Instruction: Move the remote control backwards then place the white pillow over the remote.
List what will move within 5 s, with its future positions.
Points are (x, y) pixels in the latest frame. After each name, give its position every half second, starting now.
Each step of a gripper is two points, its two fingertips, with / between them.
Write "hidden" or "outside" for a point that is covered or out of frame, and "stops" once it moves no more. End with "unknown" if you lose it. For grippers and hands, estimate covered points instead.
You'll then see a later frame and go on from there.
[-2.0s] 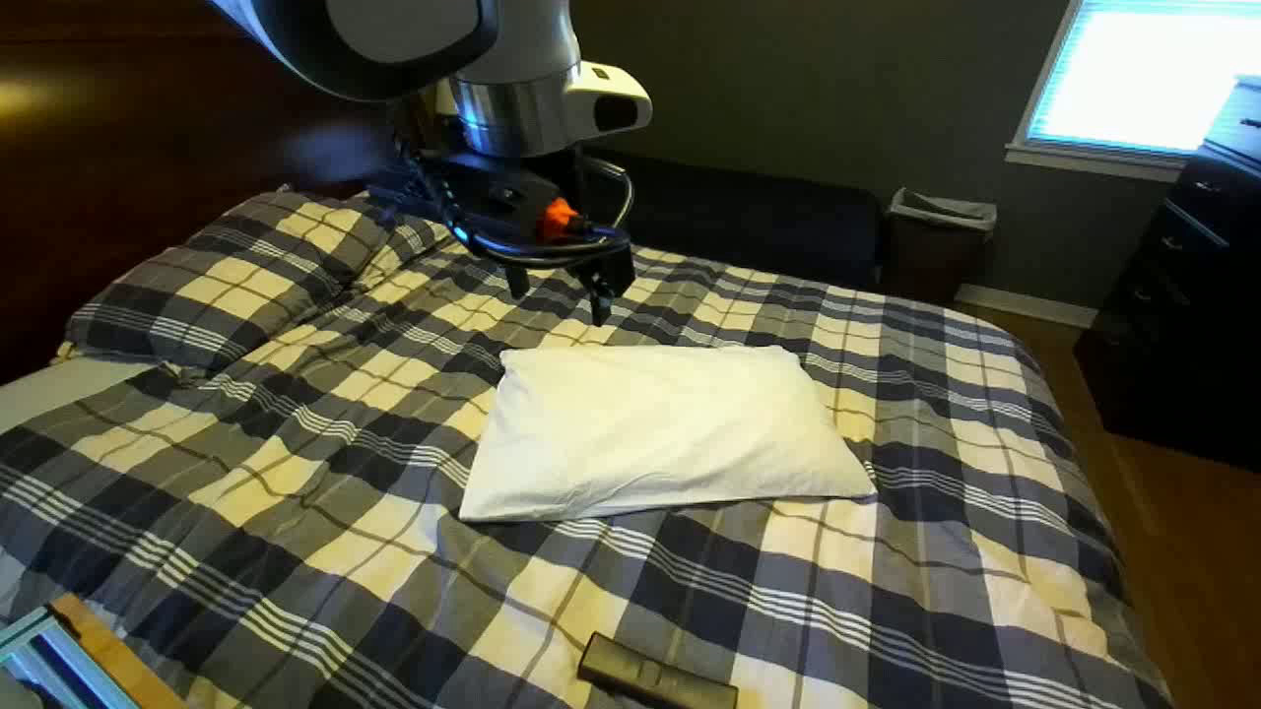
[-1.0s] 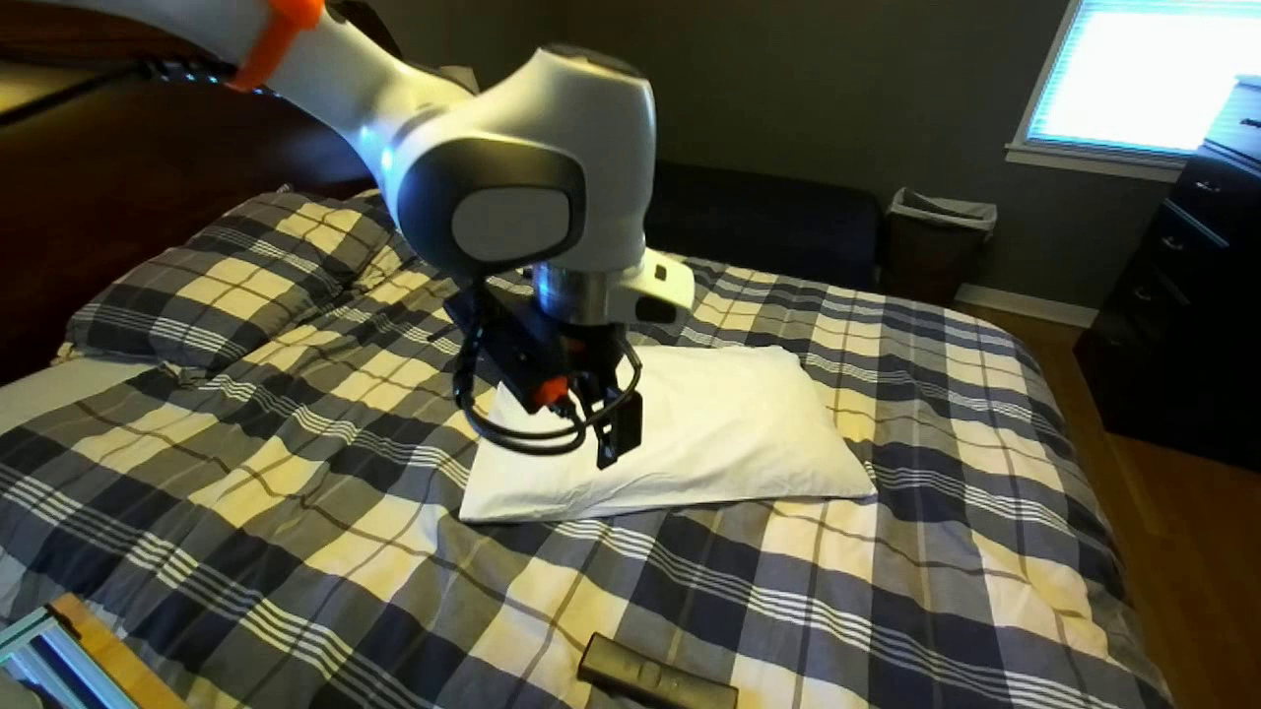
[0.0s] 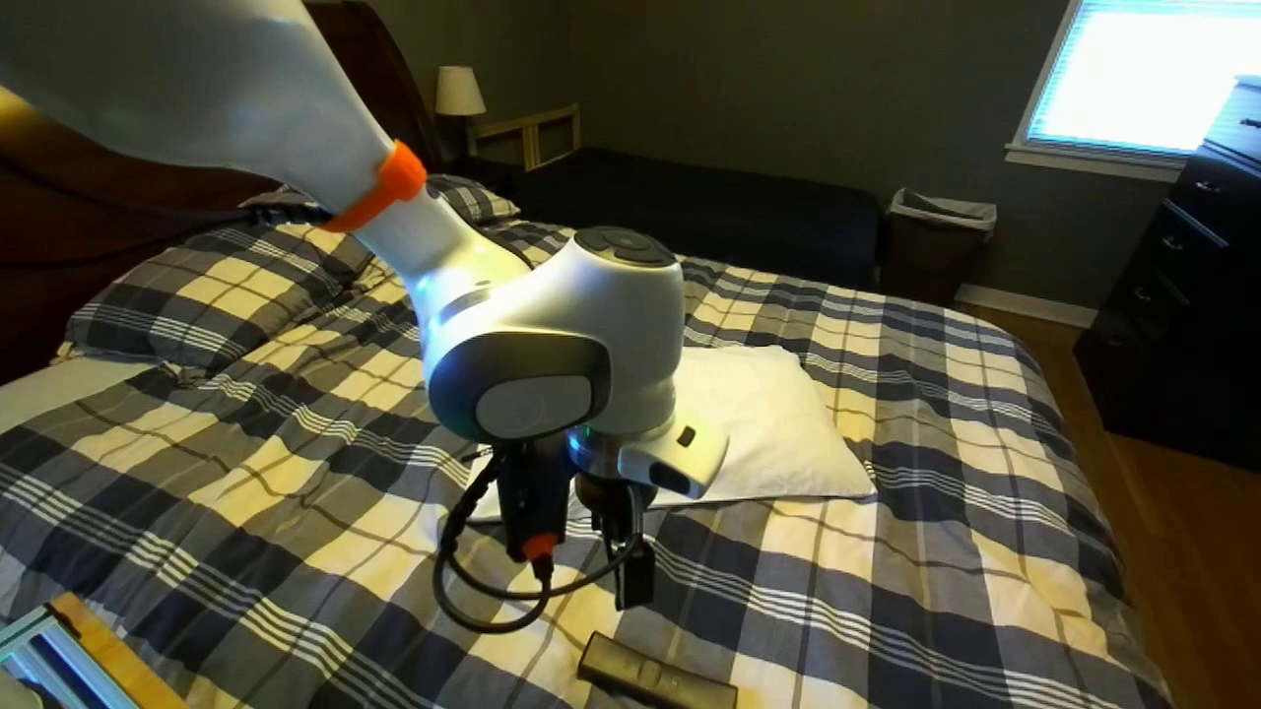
black remote control: (656, 681) (656, 681) (656, 681) (656, 681) (656, 681) (656, 681) (661, 660) (662, 580) (653, 545) (653, 554) (650, 561)
gripper: (627, 603)/(602, 532) (635, 650)/(620, 573) (642, 700)/(638, 619) (639, 707)/(640, 632) outside/(652, 646) (655, 705)/(658, 653) (661, 682)/(664, 642) (667, 593)/(665, 558) (653, 561)/(655, 529) (655, 566)/(661, 523) (675, 528)/(678, 474)

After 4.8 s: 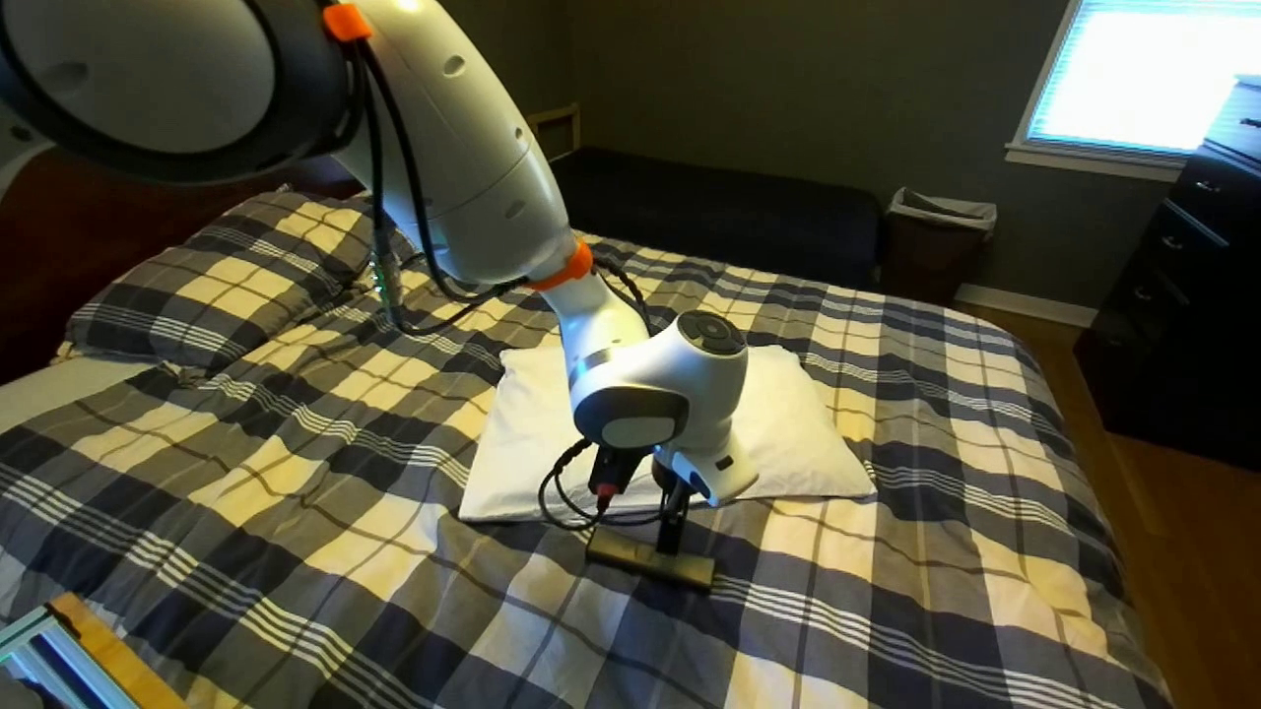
white pillow: (658, 429) (658, 429) (658, 429) (658, 429) (658, 429) (658, 430) (658, 432) (658, 434) (656, 445) (650, 468) (647, 495)
gripper: (665, 551)/(672, 497) (686, 491)/(680, 439) (684, 456)/(668, 410) (673, 486)/(656, 442) (673, 494)/(660, 455) (668, 480)/(665, 466) (668, 471)/(667, 466) (671, 465)/(670, 460) (670, 475)/(670, 469) (655, 490)/(656, 484) (646, 527)/(649, 520)

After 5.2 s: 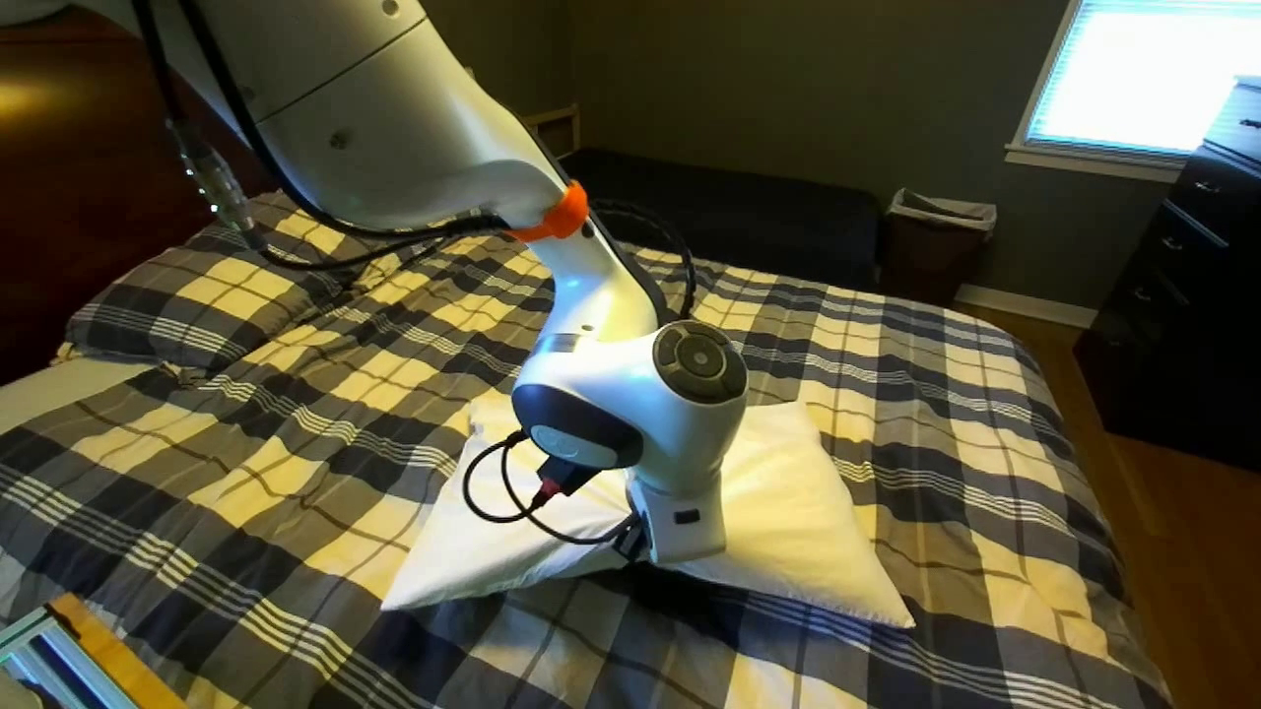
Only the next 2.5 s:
white pillow: (646, 506) (646, 516) (645, 526) stops
gripper: (645, 537)/(649, 531) (642, 551)/(648, 545) (652, 556)/(676, 514) (664, 542)/(673, 472) (669, 516)/(648, 453) (664, 503)/(626, 446)

